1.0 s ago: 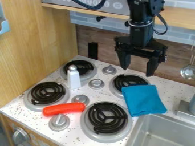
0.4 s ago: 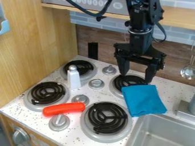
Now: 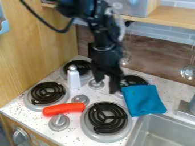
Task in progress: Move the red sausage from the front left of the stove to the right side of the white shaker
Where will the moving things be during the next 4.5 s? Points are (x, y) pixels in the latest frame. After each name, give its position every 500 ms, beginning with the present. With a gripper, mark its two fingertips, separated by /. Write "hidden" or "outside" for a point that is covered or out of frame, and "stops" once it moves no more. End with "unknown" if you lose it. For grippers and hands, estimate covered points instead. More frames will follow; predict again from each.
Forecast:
red sausage: (64, 109) (64, 109) (64, 109) (64, 109) (64, 107) (64, 104) (64, 102) (70, 96) (90, 86) (93, 81)
black robot gripper: (98, 82)/(112, 94) (79, 80)/(87, 90) (70, 88)/(75, 100) (64, 97)/(67, 110) (60, 103)/(62, 114) (60, 105)/(63, 112) (60, 104)/(65, 111) (65, 101)/(74, 105) (84, 91)/(97, 91) (86, 86)/(99, 87)

